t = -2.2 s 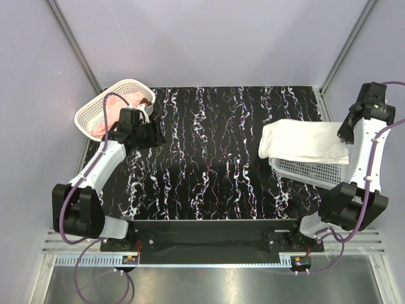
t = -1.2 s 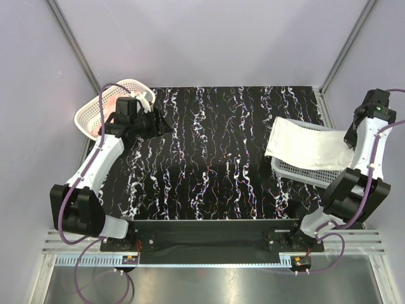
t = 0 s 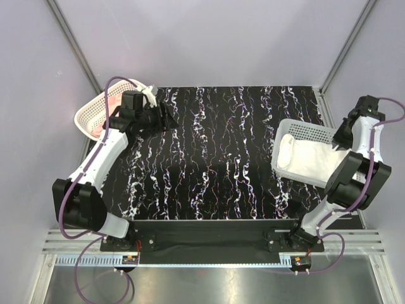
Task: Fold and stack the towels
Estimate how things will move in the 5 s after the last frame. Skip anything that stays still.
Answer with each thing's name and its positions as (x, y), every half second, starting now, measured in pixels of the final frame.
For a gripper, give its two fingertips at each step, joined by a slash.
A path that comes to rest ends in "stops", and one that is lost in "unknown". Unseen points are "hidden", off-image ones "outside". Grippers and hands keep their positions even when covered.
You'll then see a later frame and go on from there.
robot's left gripper: (168, 128)/(178, 126) (165, 129)/(177, 127) (161, 129)/(173, 127) (158, 128)/(170, 126) (128, 107)/(143, 102) (123, 114)/(138, 110) (123, 114)/(138, 110) (122, 114)/(138, 110) (120, 107)/(132, 105) (104, 113)/(116, 110) (118, 107)/(118, 107)
robot's right gripper: (335, 148)/(337, 149) (337, 162)/(337, 162) (345, 163)/(345, 163) (348, 165)/(348, 165) (330, 129)/(333, 130) (296, 153)/(296, 153) (288, 150)/(288, 150) (286, 150)/(286, 150) (292, 130)/(306, 137) (294, 119)/(310, 128) (291, 116)/(306, 125)

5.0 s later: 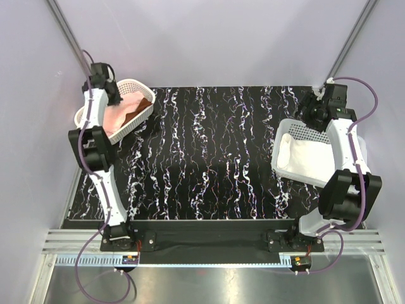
pink towel: (118, 113) (152, 84) (198, 147) (205, 158) (206, 158) (206, 158) (205, 149) (207, 149) (208, 149) (202, 147) (202, 146)
robot's left gripper: (118, 103)/(118, 103) (145, 72)/(145, 72) (168, 169)/(178, 168) (173, 153)/(182, 152) (173, 172)/(183, 169) (177, 171)/(181, 170) (177, 135)/(177, 135) (165, 143)/(165, 143) (170, 143)/(172, 143) (187, 135)/(195, 138) (228, 152)/(232, 159)
robot's right gripper: (290, 116)/(306, 124) (289, 115)/(306, 124) (263, 131)/(281, 136) (232, 144)/(243, 145) (228, 141)/(239, 141) (226, 132)/(237, 132) (237, 128)/(237, 128) (250, 117)/(250, 117) (228, 110)/(228, 110) (232, 112)/(247, 117) (255, 96)/(272, 104)

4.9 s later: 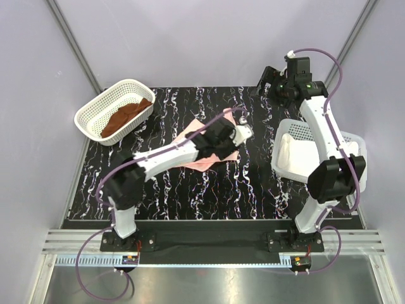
pink towel: (202, 146) (202, 146) (202, 146) (202, 146) (202, 146) (202, 146) (198, 151) (199, 153) (200, 154) (202, 155) (198, 152)
robot's left gripper: (224, 145)/(228, 152) (228, 157)/(230, 163) (225, 154)/(225, 154) (207, 142)/(207, 142) (193, 133)/(197, 134) (193, 135)/(198, 137) (174, 132)/(181, 132) (164, 141)/(172, 142) (181, 145)/(188, 146) (191, 140)/(197, 142) (195, 138)/(199, 140)
robot's right gripper: (253, 94)/(271, 102) (260, 98)/(277, 107) (261, 97)/(278, 106) (242, 127)/(252, 131) (234, 153)/(240, 155) (234, 158)/(234, 158) (230, 149)/(230, 149) (191, 149)/(191, 149) (201, 134)/(204, 134) (220, 132)/(225, 133) (232, 155)/(238, 155)

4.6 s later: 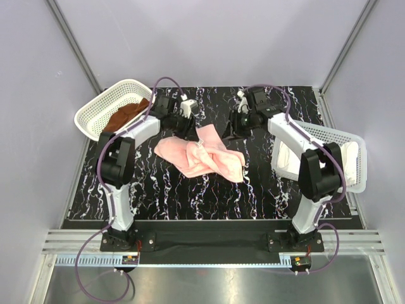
pink towel: (202, 155) (197, 152) (192, 149) (189, 147) (191, 143) (201, 139) (221, 145) (221, 145) (215, 142) (214, 136) (215, 140)
robot's left gripper: (194, 137)/(199, 140) (195, 138)/(199, 140) (189, 134)/(189, 134) (180, 123)/(180, 123) (180, 121)/(180, 121) (166, 79)/(166, 79) (172, 106)/(172, 106) (140, 71)/(140, 71) (164, 65)/(164, 65) (174, 63)/(174, 63) (176, 87)/(176, 87)
robot's right gripper: (223, 138)/(229, 139) (232, 154)/(239, 153) (218, 163)/(227, 159) (220, 166)/(227, 162) (225, 166)/(225, 166) (246, 81)/(246, 81) (285, 102)/(285, 102) (287, 70)/(287, 70) (243, 59)/(243, 59) (242, 65)/(242, 65) (243, 94)/(243, 94)

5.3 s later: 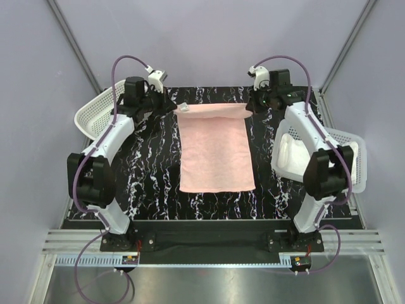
pink towel: (216, 148) (216, 154) (216, 161) (217, 163) (218, 163) (215, 156) (209, 147) (208, 144) stops
robot's left gripper: (176, 106)/(176, 106) (176, 140)/(176, 140) (178, 160)/(179, 161) (168, 167)/(175, 168) (178, 163)/(185, 162) (186, 139)/(191, 139) (179, 124)/(184, 123) (166, 128)/(174, 128) (171, 167)/(178, 166) (174, 164)/(181, 163) (175, 167)/(179, 167)
robot's right gripper: (248, 108)/(248, 108) (247, 146)/(247, 146) (251, 163)/(251, 163) (242, 167)/(251, 167) (235, 152)/(242, 152) (227, 144)/(233, 145) (218, 128)/(224, 129) (228, 123)/(235, 124) (243, 149)/(250, 150) (242, 157)/(248, 158) (243, 159)/(247, 160)

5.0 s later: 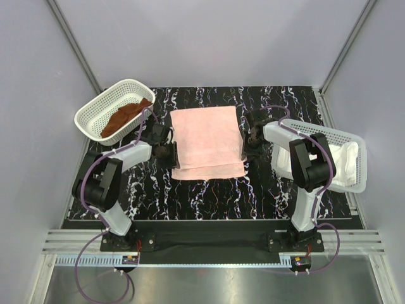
pink towel: (208, 143) (208, 145) (207, 148) (207, 152) (207, 156) (207, 159) stops
robot's left gripper: (175, 167)/(179, 167) (177, 166)/(177, 166) (174, 159)/(174, 159) (171, 172)/(171, 172) (172, 156)/(172, 156) (169, 196)/(169, 196) (167, 191)/(173, 190) (174, 135)/(180, 135) (170, 133)/(176, 133) (166, 128)/(174, 131) (165, 125)/(172, 129)
robot's right gripper: (243, 159)/(247, 160) (245, 159)/(245, 159) (245, 153)/(245, 153) (241, 168)/(241, 168) (238, 154)/(238, 154) (244, 191)/(244, 191) (243, 187)/(248, 189) (233, 138)/(237, 138) (239, 129)/(242, 129) (232, 122)/(237, 122) (231, 122)/(234, 122)

